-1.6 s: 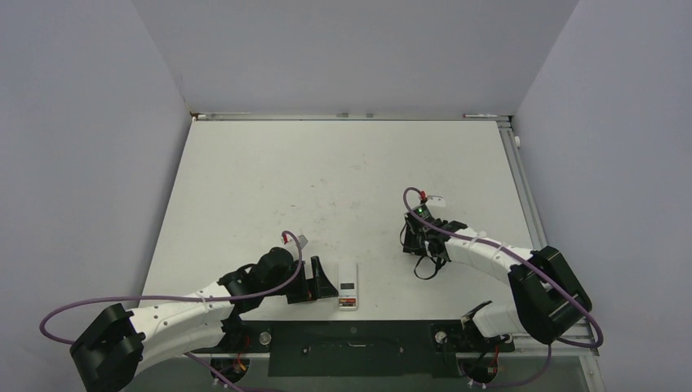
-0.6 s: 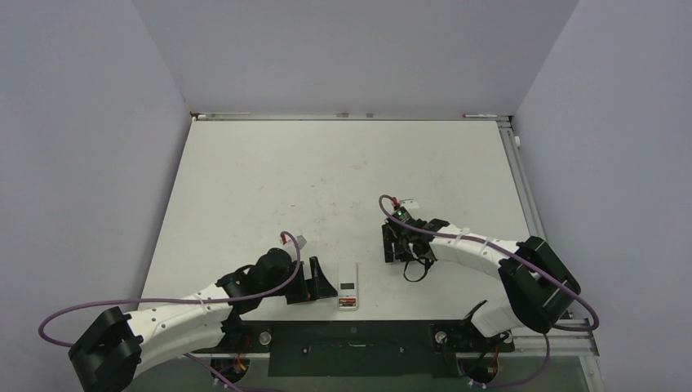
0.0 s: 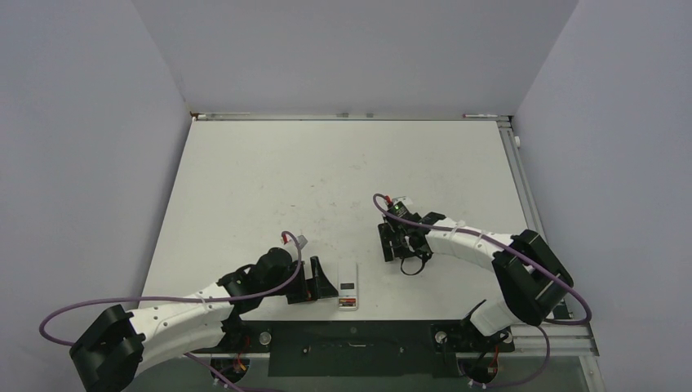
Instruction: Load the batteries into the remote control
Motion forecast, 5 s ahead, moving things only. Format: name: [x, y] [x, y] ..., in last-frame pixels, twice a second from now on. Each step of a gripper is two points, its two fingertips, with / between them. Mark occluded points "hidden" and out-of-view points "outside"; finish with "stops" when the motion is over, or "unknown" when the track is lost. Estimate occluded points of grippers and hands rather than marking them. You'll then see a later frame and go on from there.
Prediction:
right gripper: [386, 260]/[397, 258] [386, 257]/[396, 255] [386, 255]/[396, 251] [385, 261]/[396, 259] [383, 261]/[394, 260] [384, 261]/[393, 260] [383, 263]/[391, 262] [384, 264]/[390, 263] [386, 266]/[390, 266] [380, 271]/[385, 272] [364, 283]/[368, 285]

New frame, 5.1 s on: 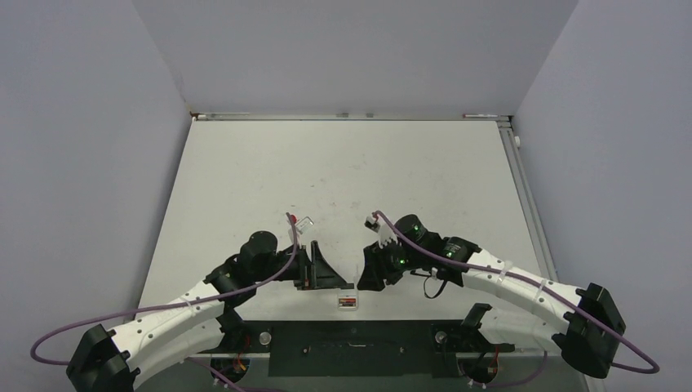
white battery cover: hidden hidden hidden hidden hidden [337, 285] [332, 279] [326, 274] [325, 270] [323, 267] [321, 266]
left gripper: [349, 286]/[348, 284] [347, 285]/[346, 282] [345, 287]/[345, 282] [344, 288]/[344, 282] [341, 287]/[341, 284] [337, 284]/[336, 281] [332, 279]/[331, 276] [326, 276]/[325, 273] stops
right gripper: [358, 287]/[362, 289] [346, 298]/[350, 300] [340, 300]/[344, 303] [337, 297]/[341, 300] [338, 293]/[340, 297] [340, 289]/[341, 293] [338, 283]/[339, 286] [333, 277]/[334, 280] [327, 273]/[328, 276] [325, 269]/[326, 272] [325, 266]/[326, 270]

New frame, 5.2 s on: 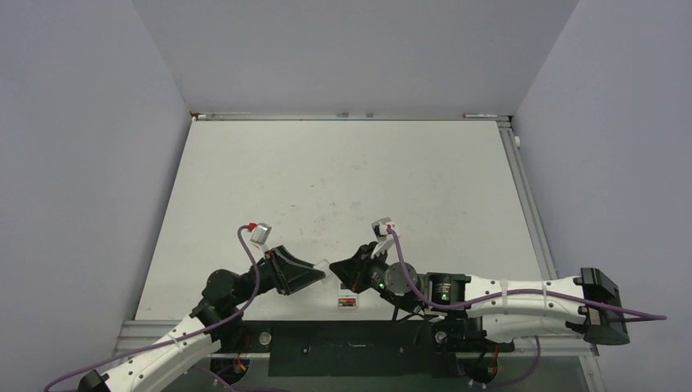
white battery cover: [322, 271] [327, 275] [330, 278] [330, 280] [330, 281] [331, 280] [336, 280] [336, 281] [336, 278] [334, 281] [329, 285]
left gripper: [325, 277]/[324, 272] [328, 277]/[327, 273] [330, 279]/[329, 275] [330, 282]/[329, 279] [330, 285]/[328, 281] stops
right gripper: [329, 265]/[330, 269] [329, 267]/[330, 270] [330, 271]/[331, 274] [329, 281]/[330, 284] [329, 288]/[331, 292] [334, 284]/[335, 288] [339, 283]/[340, 286] [345, 280]/[345, 285] [343, 269]/[343, 276] [339, 269]/[339, 277] [334, 276]/[334, 283]

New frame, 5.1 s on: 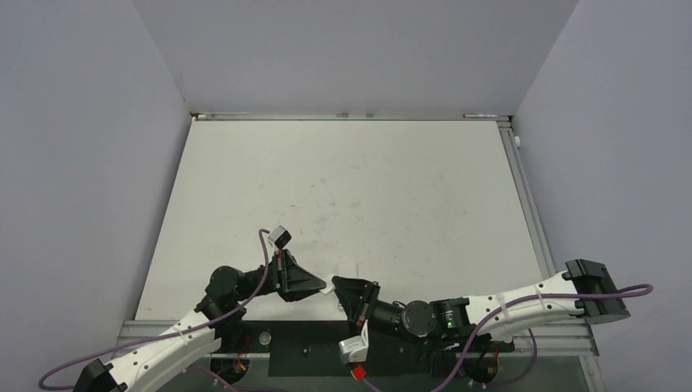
white battery cover: [328, 285] [330, 281] [332, 277] [334, 277] [335, 277] [335, 277] [335, 276] [336, 276] [347, 274] [359, 271] [364, 271]
left gripper: [327, 287]/[325, 283] [327, 286]/[326, 281] [329, 283]/[328, 280] [331, 281]/[330, 277] [331, 280]/[330, 276] [331, 279]/[330, 276] [331, 279]/[330, 275] [331, 279]/[330, 274] [332, 281]/[332, 276] [321, 301]/[330, 294] [325, 316]/[338, 309]
right gripper: [333, 277]/[333, 284] [342, 273]/[339, 290] [353, 265]/[343, 296] [366, 257]/[338, 295] [364, 255]/[332, 296] [362, 252]/[330, 292] [353, 264]/[329, 289] [344, 275]/[331, 288] [351, 278]/[347, 286] [360, 277]/[357, 288] [366, 278]/[362, 290]

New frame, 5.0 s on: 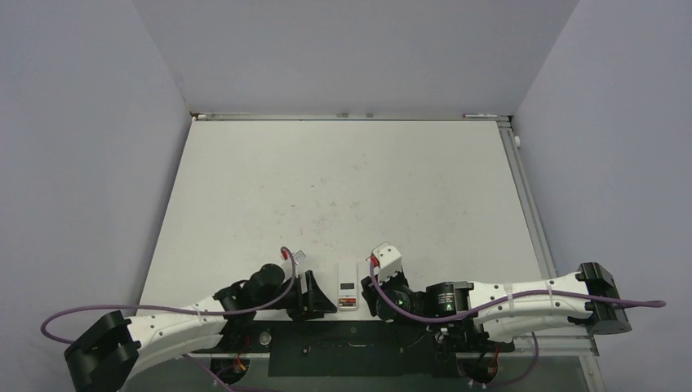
left gripper: [324, 316]/[337, 310] [333, 308]/[347, 300] [349, 306]/[363, 299] [351, 297]/[363, 292] [339, 289]/[346, 285] [332, 287]/[338, 283] [331, 289]/[339, 285] stops
right gripper: [365, 278]/[362, 290] [368, 279]/[364, 292] [374, 279]/[371, 293] [374, 281]/[371, 290] [365, 282]/[362, 292] [358, 283]/[355, 294] [355, 284]/[353, 295] stops

